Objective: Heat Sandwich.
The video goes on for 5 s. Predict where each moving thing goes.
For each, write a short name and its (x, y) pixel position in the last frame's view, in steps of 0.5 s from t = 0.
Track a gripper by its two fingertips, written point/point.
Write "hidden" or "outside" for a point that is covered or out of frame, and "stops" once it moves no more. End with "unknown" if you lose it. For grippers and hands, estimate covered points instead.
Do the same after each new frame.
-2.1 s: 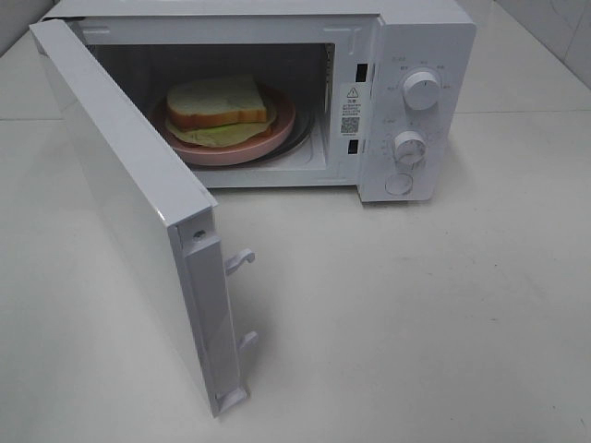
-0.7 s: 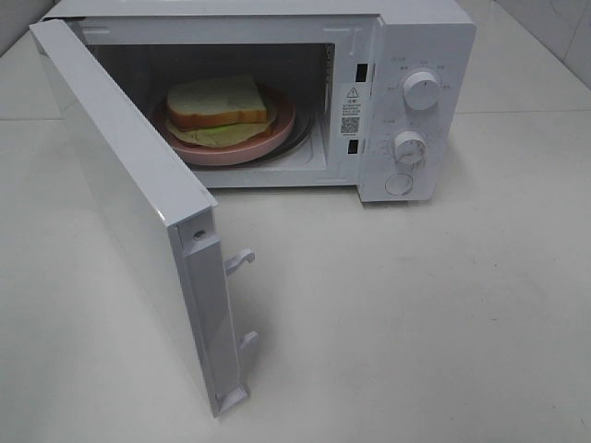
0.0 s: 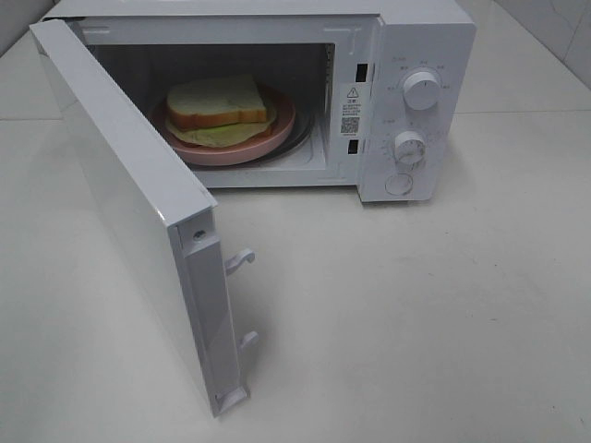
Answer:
white microwave door: (134, 198) (134, 198) (134, 198) (134, 198) (134, 198) (134, 198) (134, 198) (134, 198) (187, 168) (218, 133) (223, 123)
left gripper: outside outside outside outside outside outside outside (79, 141)/(83, 148) (140, 132)/(144, 138) (214, 109)/(218, 114) (273, 89)/(277, 93)

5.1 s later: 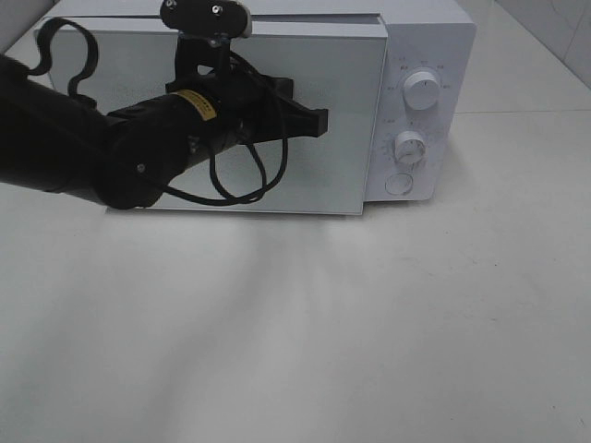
left gripper: (287, 84)/(292, 88) (336, 98)/(342, 102) (342, 96)/(347, 99) (341, 97)/(347, 100) (337, 96)/(342, 100) (326, 119)/(331, 124) (307, 151)/(317, 156) (262, 176)/(274, 182) (114, 174)/(123, 181) (35, 174)/(42, 181) outside

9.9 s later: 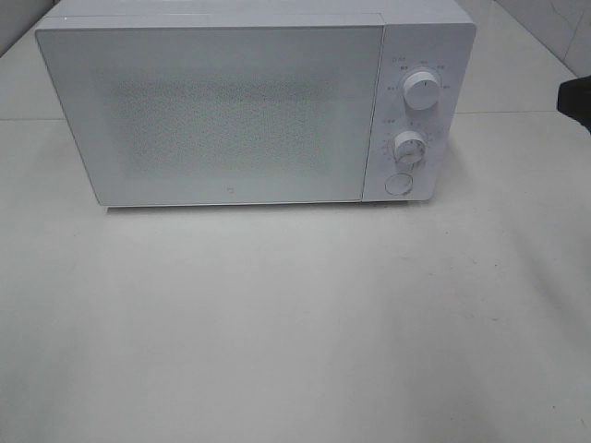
right gripper: (559, 100)/(562, 91) (517, 73)/(525, 64) (490, 108)/(525, 106) (445, 150)/(501, 153) (420, 164)/(481, 167) (407, 157)/(467, 160) (394, 150)/(451, 152) (387, 147)/(441, 149) (387, 147)/(433, 148) (393, 145)/(425, 149) (395, 142)/(424, 153)

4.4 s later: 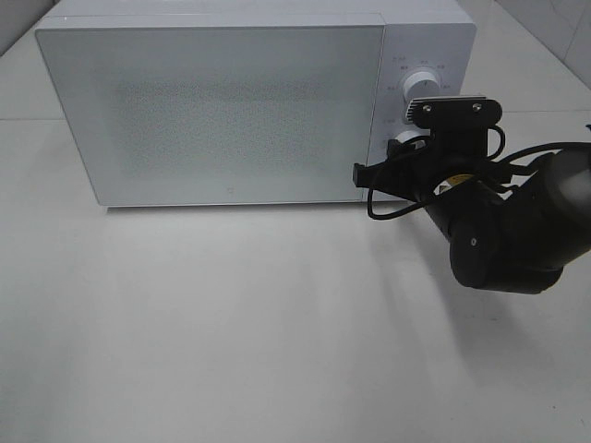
right gripper: (392, 146)/(426, 148) (394, 143)/(424, 152) (396, 139)/(423, 156) (402, 135)/(417, 162) (411, 132)/(407, 164) (415, 133)/(404, 163) (415, 133)/(404, 163) (415, 127)/(402, 172) (416, 121)/(403, 184) (418, 134)/(418, 200) (392, 154)/(404, 207)

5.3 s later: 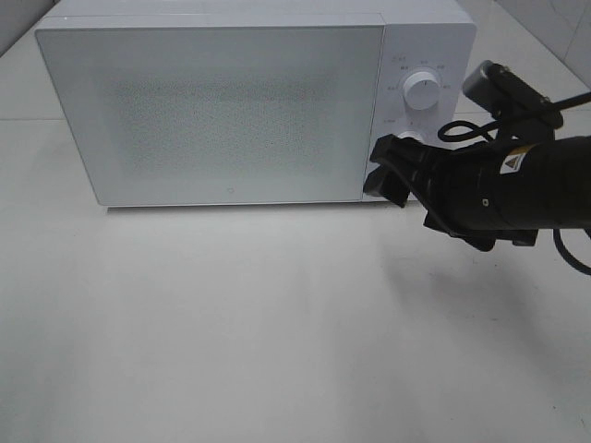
right gripper: (377, 153)/(368, 189) (422, 191)/(420, 208) (467, 230)/(472, 226) outside outside outside outside outside outside (529, 132)/(533, 121) (494, 132)/(500, 120)

